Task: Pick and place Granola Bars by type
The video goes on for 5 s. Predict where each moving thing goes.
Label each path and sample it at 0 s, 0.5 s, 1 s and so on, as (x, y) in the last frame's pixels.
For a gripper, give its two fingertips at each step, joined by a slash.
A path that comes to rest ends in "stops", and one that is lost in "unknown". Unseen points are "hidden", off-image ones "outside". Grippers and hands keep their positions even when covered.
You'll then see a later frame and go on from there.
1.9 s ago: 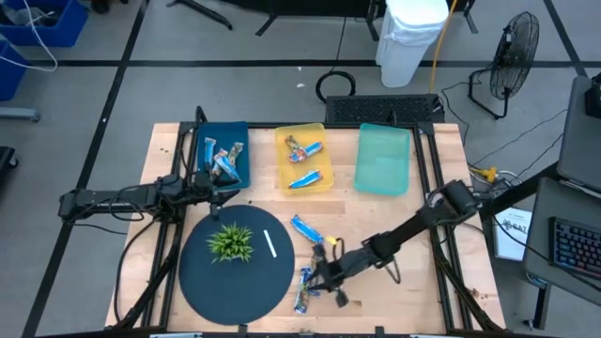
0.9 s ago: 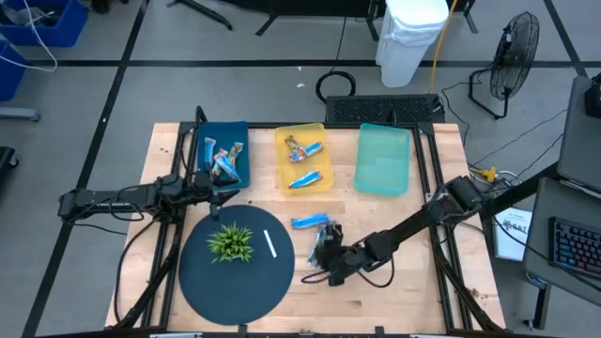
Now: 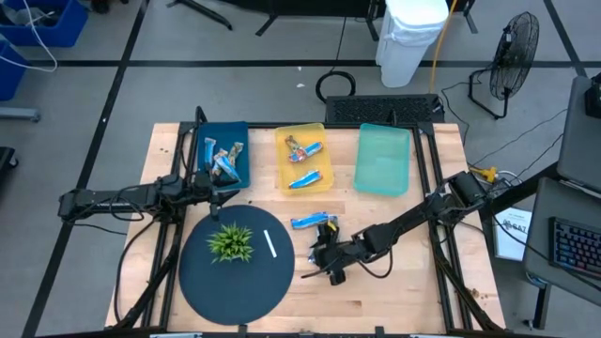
silver and blue granola bar: (317, 244) (316, 245) (317, 247) (312, 249) (308, 251) (308, 251) (306, 252) (307, 254) stops
robot's right gripper: (314, 260)/(311, 246) (309, 258)/(307, 245) (310, 261)/(310, 260) (308, 259)/(308, 259) (308, 253)/(308, 253) (312, 267)/(308, 255) (306, 267)/(304, 258) (305, 262)/(305, 262) (306, 255)/(306, 255) (319, 260)/(316, 247) (314, 262)/(311, 246)

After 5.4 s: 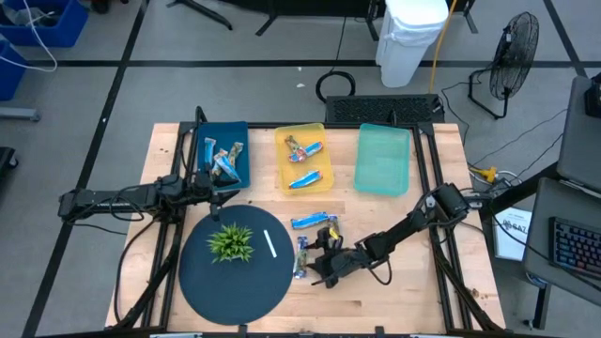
silver and blue granola bar: (300, 257) (299, 259) (297, 261) (296, 263) (312, 250) (328, 236) (347, 224) (364, 198) (375, 161) (383, 143) (382, 147)
robot's right gripper: (306, 261)/(304, 246) (303, 255)/(302, 243) (302, 249)/(301, 249) (299, 254)/(299, 254) (309, 243)/(309, 243) (326, 231)/(326, 231) (353, 216)/(353, 216) (370, 193)/(370, 193) (385, 155)/(385, 155) (393, 138)/(393, 138) (389, 146)/(389, 146)

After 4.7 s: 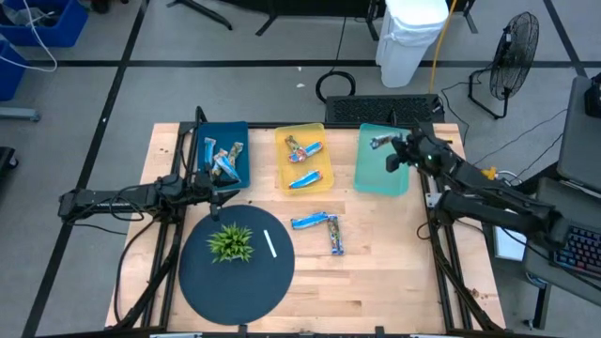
silver and blue granola bar: (385, 141) (380, 150) (380, 149) (380, 158) stops
robot's right gripper: (393, 140)/(393, 140) (388, 149)/(388, 149) (388, 147)/(388, 147) (387, 148)/(389, 147) (355, 160)/(356, 157) (341, 219)/(340, 212) (327, 225)/(328, 211) (319, 223)/(319, 211) (322, 221)/(322, 209) (320, 221)/(320, 217) (315, 221)/(315, 221)

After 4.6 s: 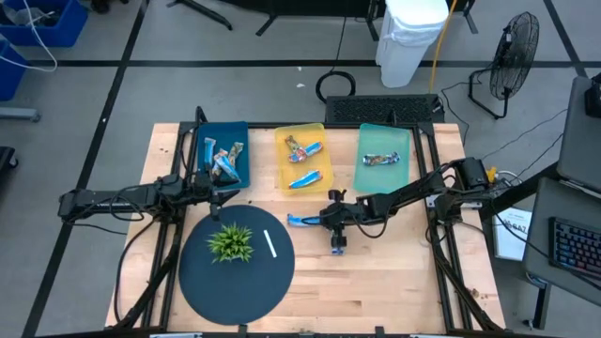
bright blue granola bar: (306, 221) (312, 219) (319, 217) (325, 215) (336, 211) (347, 216) (363, 178) (375, 155) (379, 155) (374, 168) (375, 170)
robot's right gripper: (320, 220)/(320, 219) (315, 222)/(315, 222) (325, 219)/(325, 219) (343, 213)/(343, 213) (356, 210)/(356, 209) (366, 214)/(366, 214) (379, 186)/(379, 185) (388, 165)/(388, 165) (393, 162)/(394, 162) (386, 176)/(386, 176) (389, 181)/(389, 181)

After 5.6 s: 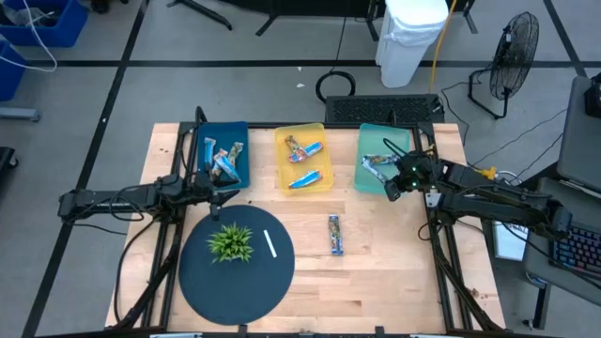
silver and blue granola bar: (335, 235) (335, 235) (335, 235) (335, 235) (335, 235) (337, 232) (339, 233) (338, 230) (345, 212) (353, 199) (359, 193)
robot's right gripper: (387, 181)/(387, 181) (381, 181)/(386, 177) (358, 215)/(355, 207) (344, 254)/(343, 239) (331, 258)/(329, 245) (337, 252)/(335, 240) (339, 247)/(338, 240) (341, 243)/(341, 242) (345, 223)/(345, 223) (355, 207)/(355, 207) (355, 229)/(355, 229)

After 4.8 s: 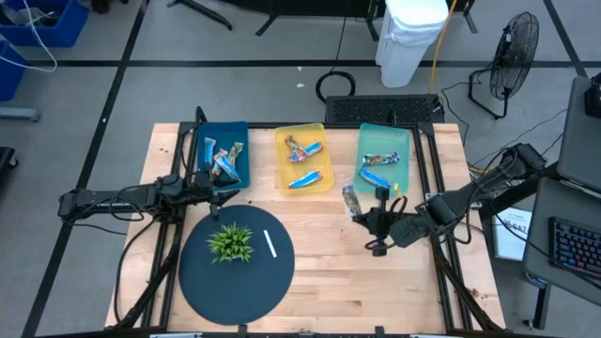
silver and blue granola bar: (352, 203) (370, 178) (387, 152) (390, 153) (393, 162) stops
robot's right gripper: (355, 215)/(355, 214) (366, 212)/(366, 212) (384, 166)/(385, 166) (383, 163)/(384, 162) (388, 174)/(388, 174) (385, 173)/(389, 170) (373, 174)/(375, 168) (381, 184)/(382, 179) (384, 185)/(385, 180) (378, 189)/(379, 184) (376, 192)/(377, 187)

